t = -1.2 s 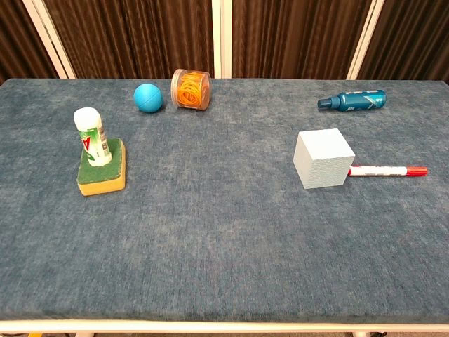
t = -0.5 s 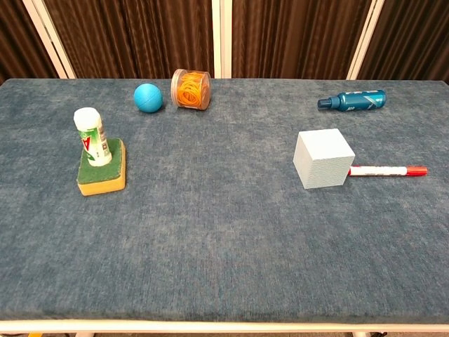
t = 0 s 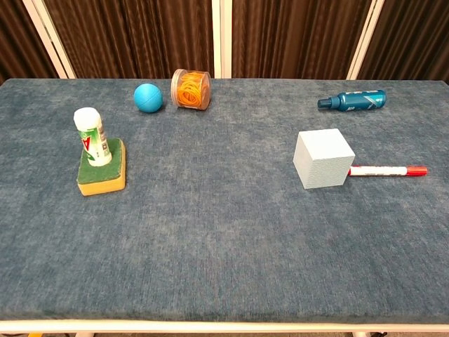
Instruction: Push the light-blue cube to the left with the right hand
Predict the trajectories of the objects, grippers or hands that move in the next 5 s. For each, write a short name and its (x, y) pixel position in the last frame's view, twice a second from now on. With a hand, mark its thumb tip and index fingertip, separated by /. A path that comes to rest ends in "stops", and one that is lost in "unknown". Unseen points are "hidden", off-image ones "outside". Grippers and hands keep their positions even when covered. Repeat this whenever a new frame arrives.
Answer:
light-blue cube: (323, 158) (323, 158) (323, 158) (323, 158) (323, 158) (313, 159) (273, 164) (236, 173) (214, 174) (169, 172) (152, 166)
white marker with red cap: (387, 171) (387, 171) (387, 171) (385, 170) (394, 164) (388, 154) (331, 156) (296, 164) (278, 173) (232, 177) (215, 168)
right robot hand: outside (422, 173)/(408, 152) (400, 176)/(392, 162) (393, 176)/(386, 164) (402, 170)/(396, 157) (398, 160)/(392, 148) (342, 162)/(335, 150) (307, 169)/(299, 157) (290, 178)/(282, 166) (244, 182)/(236, 171) (227, 173)/(219, 161)

